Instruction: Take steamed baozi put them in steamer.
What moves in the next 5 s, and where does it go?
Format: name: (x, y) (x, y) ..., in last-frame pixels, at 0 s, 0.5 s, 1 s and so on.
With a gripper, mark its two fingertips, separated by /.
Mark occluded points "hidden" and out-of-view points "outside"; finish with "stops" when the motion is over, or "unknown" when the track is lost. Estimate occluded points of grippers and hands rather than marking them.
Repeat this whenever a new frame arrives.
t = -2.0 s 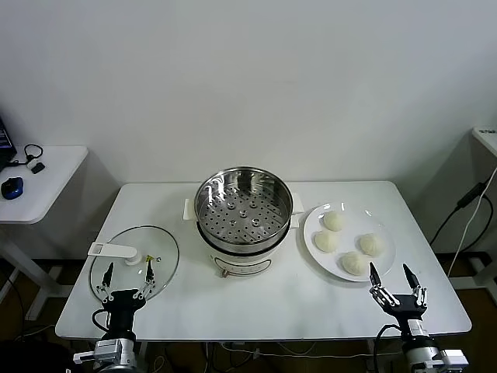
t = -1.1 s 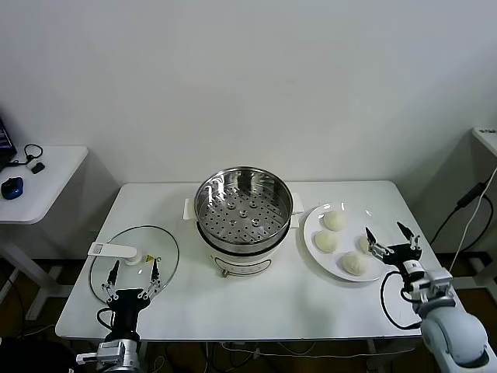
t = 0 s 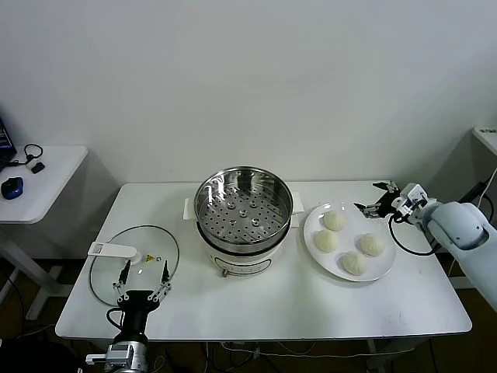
white baozi: (334, 221) (334, 221) (334, 221) (334, 221) (333, 220) (331, 220) (331, 220) (331, 218) (333, 209) (325, 185) (299, 159)
robot's left gripper: (130, 260)/(166, 261) (141, 262)/(176, 264) (146, 265)/(180, 268) (147, 266)/(181, 269) (143, 266)/(176, 269) (139, 268)/(173, 270) (139, 268)/(173, 270) (138, 267)/(171, 270) (136, 268)/(170, 270) (136, 269)/(170, 272) (140, 269)/(174, 272)
robot's right gripper: (373, 186)/(355, 206) (353, 186)/(346, 211) (350, 187)/(352, 212) (345, 196)/(350, 219) (338, 201)/(343, 223) (333, 207)/(338, 229) (335, 209)/(338, 230) (333, 210)/(335, 227) (335, 202)/(337, 216) (323, 167)/(332, 182) (284, 145)/(299, 157)

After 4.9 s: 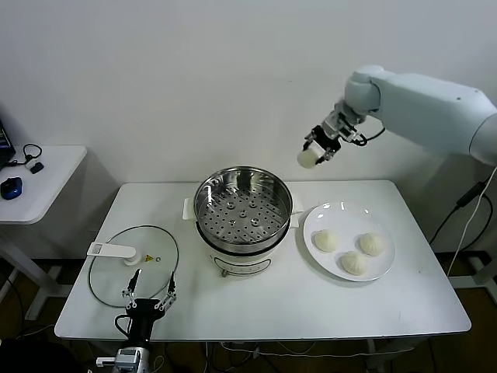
white baozi: (308, 159) (266, 161) (246, 174) (243, 186) (241, 190) (240, 191) stops
robot's left gripper: (139, 269)/(173, 272) (142, 269)/(175, 271) (142, 269)/(175, 271) (145, 270)/(178, 272) (145, 269)/(178, 270) (145, 268)/(178, 270) (144, 269)/(178, 271) (147, 269)/(180, 271) (148, 269)/(181, 272) (152, 270)/(185, 273) (148, 272)/(181, 274)
robot's right gripper: (294, 146)/(307, 159) (251, 155)/(270, 163) (233, 171)/(251, 175) (235, 184)/(252, 188) (232, 186)/(249, 190) (227, 181)/(253, 189) (242, 169)/(269, 179) (266, 168)/(292, 184) (310, 175)/(327, 199) (327, 197)/(334, 223) (328, 209)/(333, 234)

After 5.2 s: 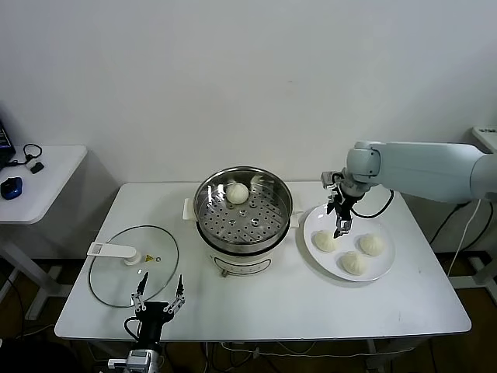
white baozi: (326, 241) (326, 241) (324, 241) (323, 241) (325, 237) (328, 232) (332, 226) (320, 195) (283, 172) (243, 180) (220, 192)
robot's left gripper: (148, 273)/(181, 275) (148, 276)/(181, 278) (147, 276)/(180, 279) (147, 276)/(180, 279) (148, 275)/(180, 278) (147, 275)/(180, 278) (151, 275)/(183, 278) (154, 275)/(186, 279) (157, 276)/(189, 280) stops
robot's right gripper: (329, 213)/(334, 237) (328, 222)/(333, 246) (322, 224)/(326, 247) (320, 224)/(324, 247) (321, 227)/(326, 249) (326, 229)/(330, 245) (329, 214)/(334, 230) (315, 181)/(321, 199) (276, 161)/(282, 180) (235, 172)/(239, 190) (215, 183)/(219, 202)

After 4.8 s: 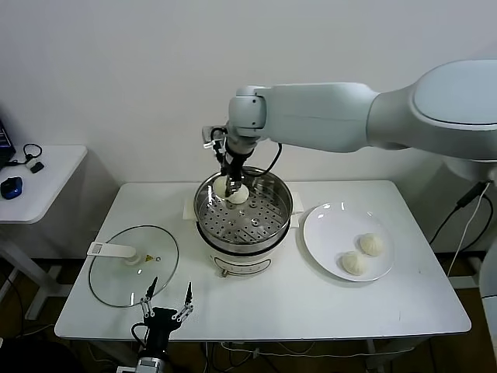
white baozi: (224, 186) (215, 200) (215, 208) stops
robot's right gripper: (220, 178)/(224, 196) (210, 192)/(214, 210) (210, 194)/(215, 215) (217, 185)/(222, 211) (255, 180)/(264, 206) (312, 195)/(322, 220) (342, 214)/(352, 240) (350, 230)/(360, 256) (349, 245)/(359, 269) stops

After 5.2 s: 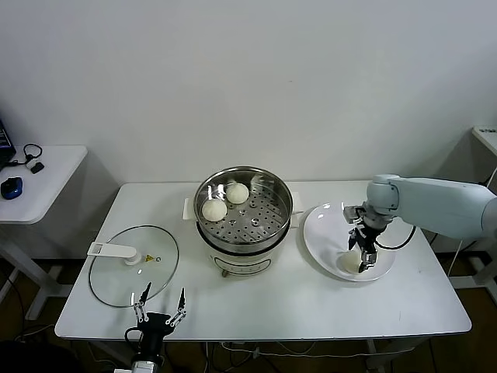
white baozi: (352, 262) (352, 262) (348, 231) (319, 186) (281, 192) (257, 207) (245, 218) (242, 225) (236, 229) stops
robot's right gripper: (350, 248)/(359, 270) (351, 252)/(357, 265) (345, 220)/(353, 234) (312, 175)/(327, 189) (268, 182)/(287, 191) (242, 205)/(261, 210) (234, 213)/(253, 216) (229, 218)/(253, 221) (228, 214)/(259, 218) (257, 206)/(289, 214) (304, 195)/(333, 210)

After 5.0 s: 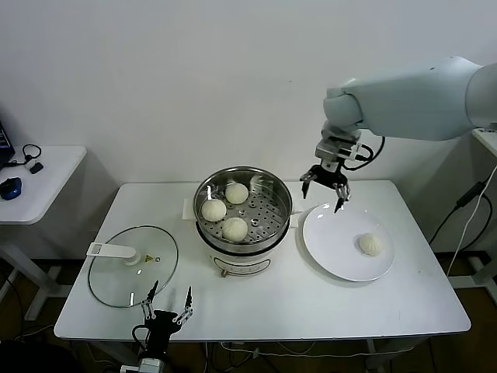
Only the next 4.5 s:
robot's left gripper: (158, 281)/(190, 286) (157, 282)/(189, 287) (155, 284)/(186, 290) (153, 286)/(184, 292) stops
robot's right gripper: (304, 195)/(333, 210) (348, 198)/(370, 220) (367, 206)/(384, 229) (372, 214)/(388, 237) (369, 225)/(382, 247) (367, 226)/(378, 248) (369, 228)/(380, 250) (368, 229)/(379, 251) (369, 233)/(379, 254) (369, 233)/(377, 250)

